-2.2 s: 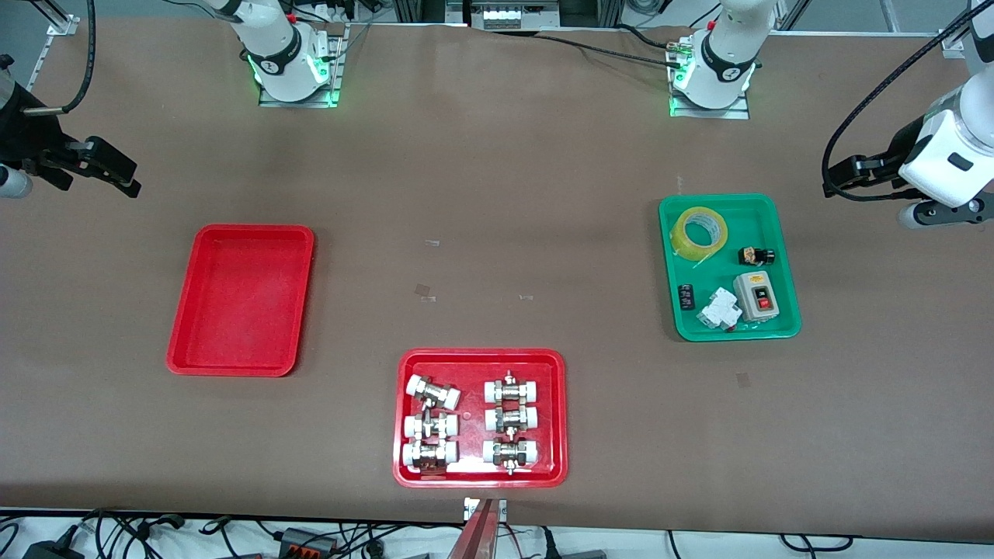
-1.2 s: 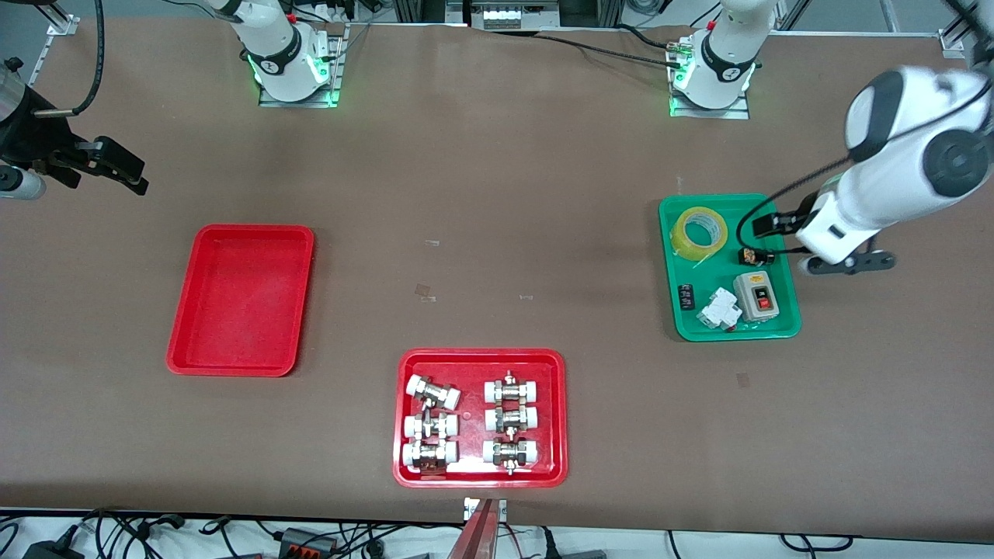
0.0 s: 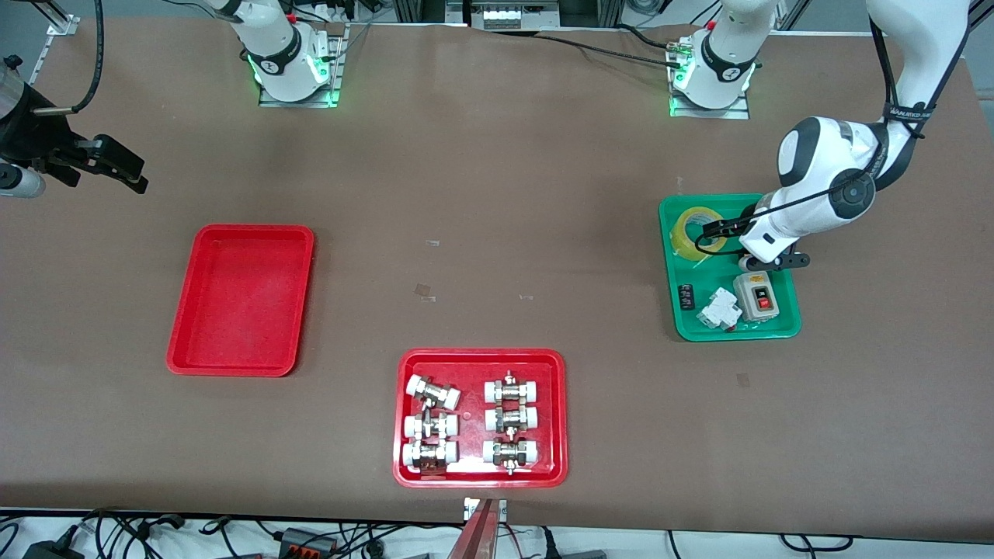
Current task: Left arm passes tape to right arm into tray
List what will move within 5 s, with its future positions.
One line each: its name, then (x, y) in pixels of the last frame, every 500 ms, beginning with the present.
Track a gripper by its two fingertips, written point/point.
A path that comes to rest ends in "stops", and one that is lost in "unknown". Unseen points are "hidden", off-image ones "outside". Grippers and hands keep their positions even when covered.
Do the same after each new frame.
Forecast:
yellow tape roll: (699, 233) (702, 232) (706, 232) (710, 231) (690, 225) (669, 218) (628, 219) (517, 247) (428, 269) (424, 270) (420, 271)
robot's left gripper: (707, 235)/(745, 232) (706, 234)/(738, 232) (706, 231)/(731, 229) (726, 230)/(735, 229) (787, 204)/(798, 202) (786, 179)/(799, 179) (638, 221)/(649, 221) (487, 234)/(493, 226) (427, 248)/(427, 237) (413, 250)/(411, 239) (412, 250)/(410, 239)
robot's right gripper: (79, 181)/(141, 188) (80, 181)/(142, 188) (80, 181)/(142, 188) (80, 181)/(142, 188) (80, 181)/(142, 188) (81, 182)/(144, 188) (91, 183)/(152, 189) (118, 193)/(175, 196) (226, 214)/(261, 206) (326, 255)/(356, 246) (368, 290)/(401, 281)

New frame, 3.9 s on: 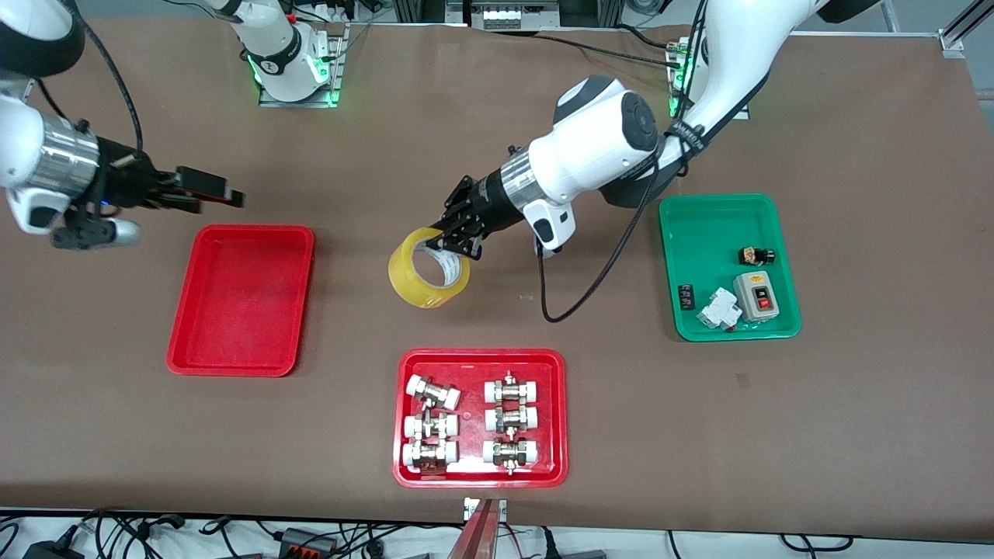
yellow tape roll: (429, 269) (425, 270) (421, 271) (416, 272) (417, 277) (415, 293) (394, 304) (294, 304) (250, 295) (252, 299) (253, 303)
robot's left gripper: (430, 246)/(430, 235) (413, 250)/(411, 238) (412, 250)/(410, 239) (410, 249)/(409, 237) (411, 251)/(410, 240) (427, 276)/(423, 254) (492, 328)/(477, 277) (570, 321)/(581, 275) (668, 260)/(709, 236) (737, 213)/(794, 202) (724, 193)/(781, 182)
robot's right gripper: (203, 208)/(242, 202) (309, 245)/(340, 235) (360, 287)/(393, 279) (381, 289)/(412, 281) (384, 293)/(405, 286) (386, 294)/(406, 288) (368, 302)/(388, 298) (259, 300)/(271, 295) (223, 294)/(228, 286) (229, 289)/(234, 280) (206, 307)/(225, 285)

